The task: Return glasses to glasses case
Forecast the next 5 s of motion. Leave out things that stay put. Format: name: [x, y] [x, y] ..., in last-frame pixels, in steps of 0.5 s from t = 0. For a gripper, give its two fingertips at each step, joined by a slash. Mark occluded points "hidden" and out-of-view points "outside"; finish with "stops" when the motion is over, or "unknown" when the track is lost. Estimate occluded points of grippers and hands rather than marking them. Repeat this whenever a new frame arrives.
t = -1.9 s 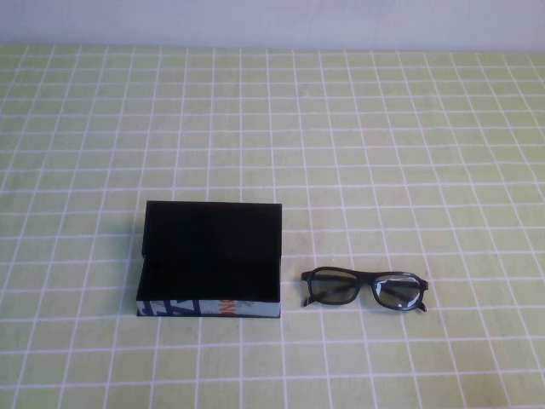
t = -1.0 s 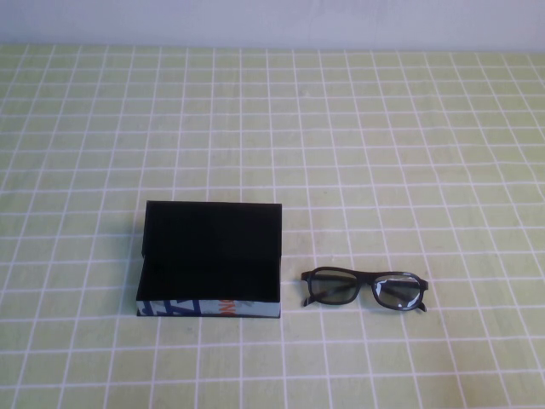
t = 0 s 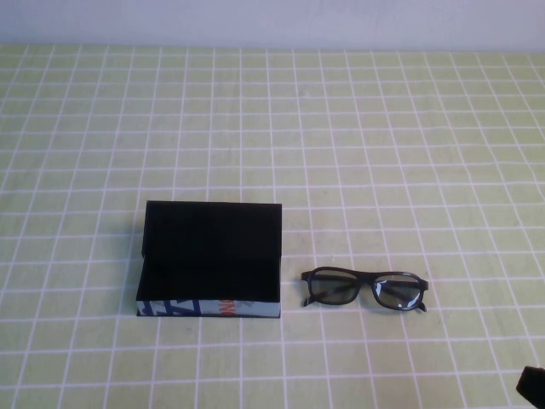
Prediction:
black-framed glasses: [364, 289] [364, 289] [364, 289] [364, 289] [364, 289] [364, 289] [366, 290] [356, 290] [286, 281] [215, 271] [206, 274]
robot's right gripper: [534, 381]/[534, 381] [532, 358]/[532, 358] [400, 332]/[400, 332] [371, 291]/[368, 261] [362, 288]/[359, 259] [363, 297]/[361, 269] [364, 295]/[363, 277] [370, 298]/[369, 294] [300, 248]/[300, 243] [202, 272]/[202, 267] [204, 274]/[204, 269]

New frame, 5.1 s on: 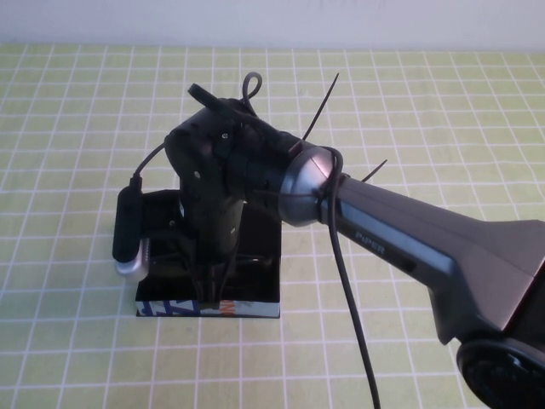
black-framed glasses: [207, 275] [210, 281] stops
robot's left gripper: outside outside outside outside outside outside outside [76, 360]/[76, 360] [195, 340]/[195, 340] [206, 317]/[206, 317] [207, 319]/[207, 319]
robot's right gripper: [206, 275]/[206, 271] [211, 280]/[211, 276] [208, 283]/[208, 279] [211, 286]/[212, 263] [241, 188]/[242, 185] [272, 163]/[272, 163] [260, 158]/[260, 158] [265, 158]/[265, 158] [277, 159]/[277, 159] [277, 167]/[277, 167] [270, 187]/[270, 187]

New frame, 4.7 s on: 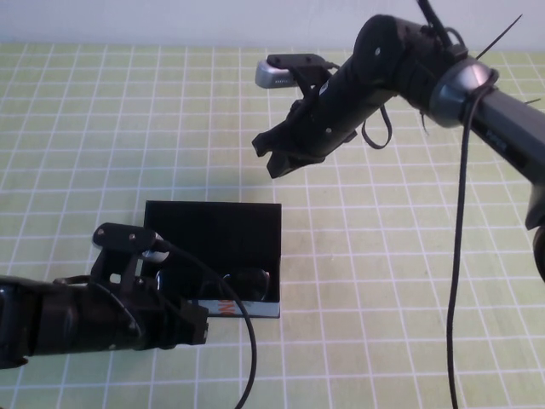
black glasses case: [210, 259] [211, 260] [213, 261] [209, 271] [207, 280] [206, 289] stops
robot's left gripper: [206, 316]/[206, 316] [212, 332]/[212, 332] [214, 331]/[214, 331] [214, 331]/[214, 331] [198, 319]/[198, 319] [131, 287]/[131, 287] outside outside stops
robot's right gripper: [273, 171]/[273, 171] [270, 192]/[270, 192] [261, 211]/[261, 211] [244, 217]/[244, 217] [234, 277]/[234, 277] [240, 301]/[240, 301] [263, 259]/[263, 259] [455, 311]/[455, 311] outside outside outside

